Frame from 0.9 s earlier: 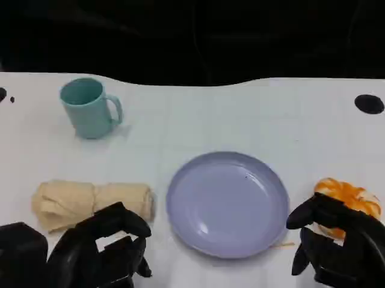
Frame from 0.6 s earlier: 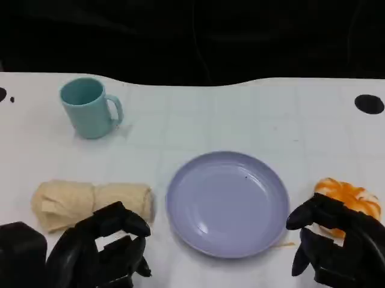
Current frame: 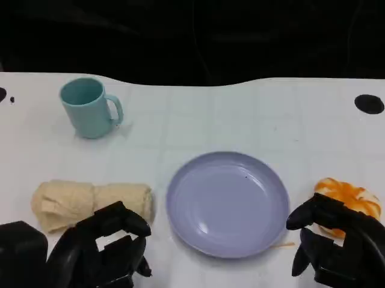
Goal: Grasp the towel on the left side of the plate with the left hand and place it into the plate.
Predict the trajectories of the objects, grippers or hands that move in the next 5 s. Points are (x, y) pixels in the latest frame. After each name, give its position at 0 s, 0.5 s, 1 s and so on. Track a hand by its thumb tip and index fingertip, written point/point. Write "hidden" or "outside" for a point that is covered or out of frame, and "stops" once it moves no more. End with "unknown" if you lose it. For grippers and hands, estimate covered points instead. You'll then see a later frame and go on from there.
rolled beige towel: (92, 205) (92, 205) (92, 205) (92, 205) (92, 205) (92, 205) (90, 203) (85, 196) (82, 193) (83, 193) (107, 170)
left black robot hand: (143, 239)/(149, 233) (142, 236)/(148, 231) (147, 236)/(146, 188) (141, 253)/(128, 179) (129, 243)/(125, 171) (118, 233)/(122, 163) (107, 223)/(116, 161) (97, 212)/(108, 168) (97, 209)/(104, 166) (103, 209)/(105, 163) (131, 186)/(127, 140)
right black robot hand: (303, 230)/(288, 226) (303, 230)/(288, 227) (302, 231)/(288, 227) (299, 232)/(284, 228) (298, 232)/(283, 228) (297, 232)/(282, 228) (296, 232)/(281, 229) (297, 234)/(282, 231) (297, 235)/(282, 231) (297, 235)/(282, 231) (294, 235)/(279, 232)

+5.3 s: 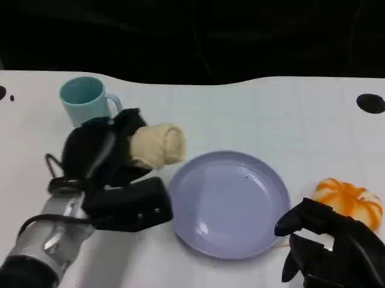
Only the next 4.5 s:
rolled beige towel: (124, 152) (196, 162) (219, 180) (218, 189) stops
left black robot hand: (150, 169)/(143, 122) (208, 182)/(215, 133) (220, 196)/(243, 150) (215, 201)/(249, 148) (208, 202)/(236, 140) (198, 201)/(217, 146) (171, 196)/(188, 194) (148, 215)/(164, 213) (141, 243)/(151, 240) (144, 241)/(154, 238)
right black robot hand: (292, 236)/(277, 233) (295, 235)/(280, 231) (298, 236)/(284, 233) (300, 235)/(285, 231) (300, 235)/(285, 231) (298, 235)/(283, 232) (300, 237)/(286, 234) (308, 239)/(295, 234) (315, 236)/(302, 230) (315, 236)/(303, 230)

